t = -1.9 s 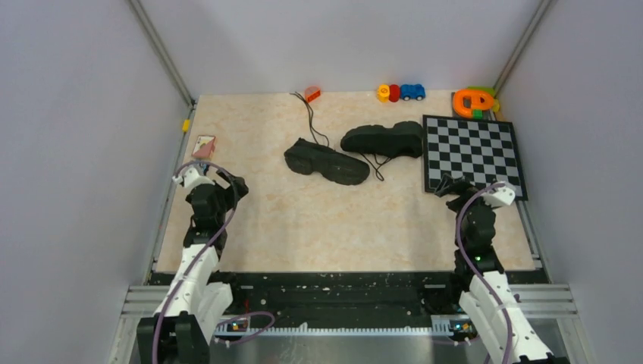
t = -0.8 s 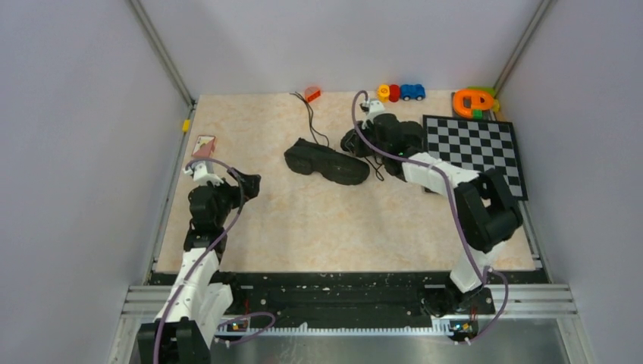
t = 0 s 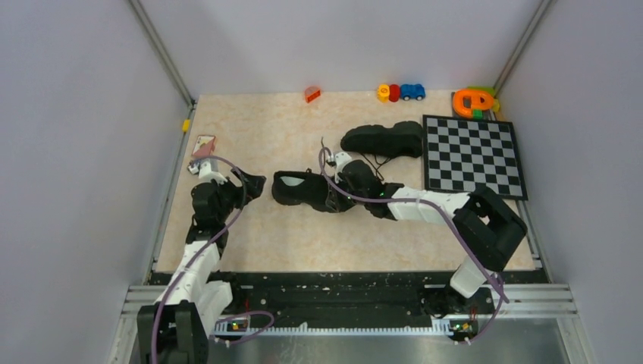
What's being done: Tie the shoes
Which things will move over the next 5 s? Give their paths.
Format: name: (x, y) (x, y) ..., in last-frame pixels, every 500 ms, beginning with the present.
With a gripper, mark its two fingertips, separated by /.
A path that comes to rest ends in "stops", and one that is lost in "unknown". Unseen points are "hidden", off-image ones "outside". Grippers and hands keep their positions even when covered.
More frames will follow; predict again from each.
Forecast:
black lace-up shoe: (316, 192) (316, 192) (311, 196) (296, 206) (286, 212) (286, 212) (287, 211) (315, 213) stops
robot's left gripper: (245, 186)/(263, 176) (256, 188)/(271, 178) (263, 205)/(275, 195) (266, 200)/(276, 190) (259, 211)/(269, 201) (258, 226)/(267, 215) (266, 215)/(273, 205) (292, 221)/(298, 211) (278, 195)/(294, 193) (300, 194)/(312, 205) (313, 186)/(322, 201)
robot's right gripper: (327, 202)/(328, 201) (341, 176)/(354, 171) (345, 180)/(354, 178) (326, 201)/(335, 197) (319, 198)/(324, 188) (300, 199)/(302, 190) (302, 197)/(302, 197) (316, 189)/(316, 189) (318, 191)/(318, 191) (325, 203)/(325, 203) (327, 202)/(327, 202)

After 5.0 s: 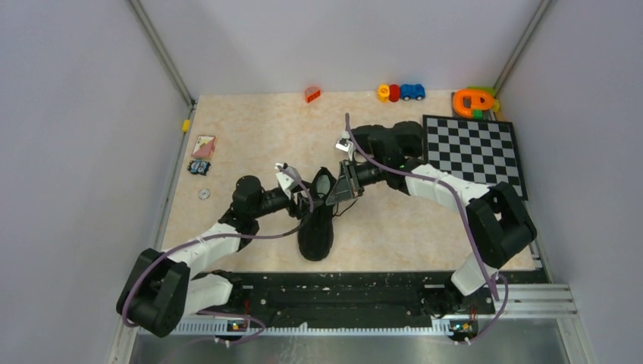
robot's left gripper: (314, 185)/(323, 200) (321, 185)/(326, 201) (325, 188)/(328, 205) (331, 198)/(331, 198) (328, 190)/(328, 190) stops
robot's right gripper: (327, 202)/(327, 202) (328, 203)/(328, 203) (328, 201)/(329, 201) (329, 204)/(330, 204) (331, 180)/(332, 178) (350, 204)/(356, 199) (336, 211)/(341, 206) (343, 186)/(343, 186) (354, 169)/(354, 169) (339, 158)/(340, 157) (353, 156)/(354, 154)

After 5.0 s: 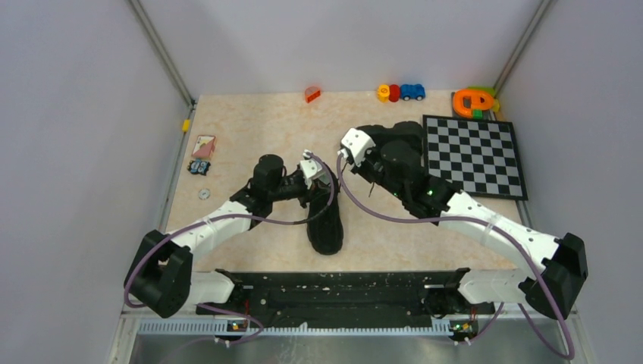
robot's left gripper: (330, 189)/(330, 189) (330, 188)/(330, 188) (327, 189)/(328, 189) (326, 187)/(326, 187) (325, 187)/(325, 187) (323, 191)/(323, 191) (322, 187)/(322, 187) (322, 187)/(322, 187) (321, 179)/(325, 184) (310, 167)/(316, 172) (323, 179)/(324, 180)
robot's right gripper: (353, 155)/(355, 152) (348, 147)/(348, 147) (336, 147)/(336, 147) (339, 146)/(339, 146) (331, 154)/(331, 154) (323, 150)/(323, 150) (333, 153)/(333, 153) (335, 156)/(335, 156) (337, 164)/(337, 164) (338, 167)/(338, 167) (338, 169)/(338, 169)

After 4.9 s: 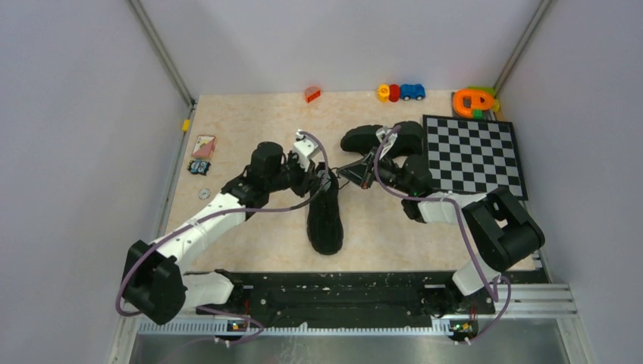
robot's left gripper: (320, 178)/(322, 180) (324, 185)/(326, 186) (324, 185)/(326, 187) (323, 183)/(326, 186) (323, 187)/(325, 188) (323, 188)/(323, 188) (310, 186)/(310, 186) (279, 181)/(279, 181) (265, 176)/(265, 176) (259, 174)/(259, 174) (239, 167)/(239, 167)
robot's right gripper: (338, 169)/(338, 169) (339, 169)/(339, 169) (339, 170)/(339, 170) (339, 169)/(339, 169) (339, 169)/(339, 169) (340, 169)/(341, 168) (344, 175)/(352, 169) (354, 181)/(363, 172) (341, 189)/(345, 179) (335, 191)/(335, 189) (342, 185)/(342, 185)

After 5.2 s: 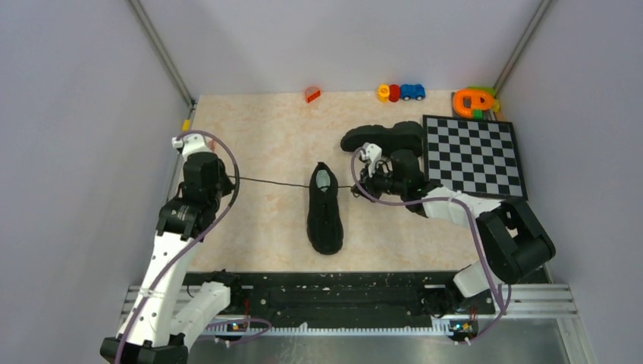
robot's left gripper: (223, 176)/(223, 176) (209, 209)/(209, 209) (237, 201)/(256, 190) (285, 188)/(302, 197) (299, 192)/(307, 204) (300, 194)/(305, 206) (298, 202)/(299, 209) (296, 203)/(296, 203) (297, 191)/(297, 191) (302, 182)/(302, 182) (302, 179)/(302, 179)
robot's right gripper: (352, 189)/(352, 189) (366, 194)/(366, 194) (358, 190)/(359, 190) (353, 190)/(358, 183) (356, 194)/(362, 187) (355, 196)/(360, 188) (354, 197)/(359, 189) (355, 195)/(360, 187) (350, 199)/(359, 189) (328, 198)/(334, 187) (323, 189)/(330, 179)

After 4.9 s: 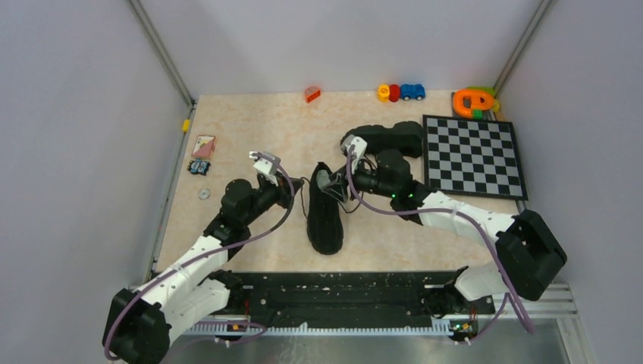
robot's left gripper: (303, 180)/(303, 180) (302, 179)/(302, 179) (301, 176)/(301, 176) (302, 172)/(302, 172) (303, 171)/(303, 171) (315, 176)/(315, 176) (320, 175)/(320, 175) (315, 171)/(315, 171) (309, 174)/(309, 174) stops
robot's right gripper: (322, 188)/(328, 179) (353, 201)/(365, 195) (351, 212)/(359, 203) (347, 220)/(351, 209) (341, 209)/(341, 209) (338, 196)/(338, 196) (339, 182)/(339, 182) (341, 181)/(341, 181) (332, 177)/(333, 176) (340, 186)/(348, 178) (340, 212)/(346, 205)

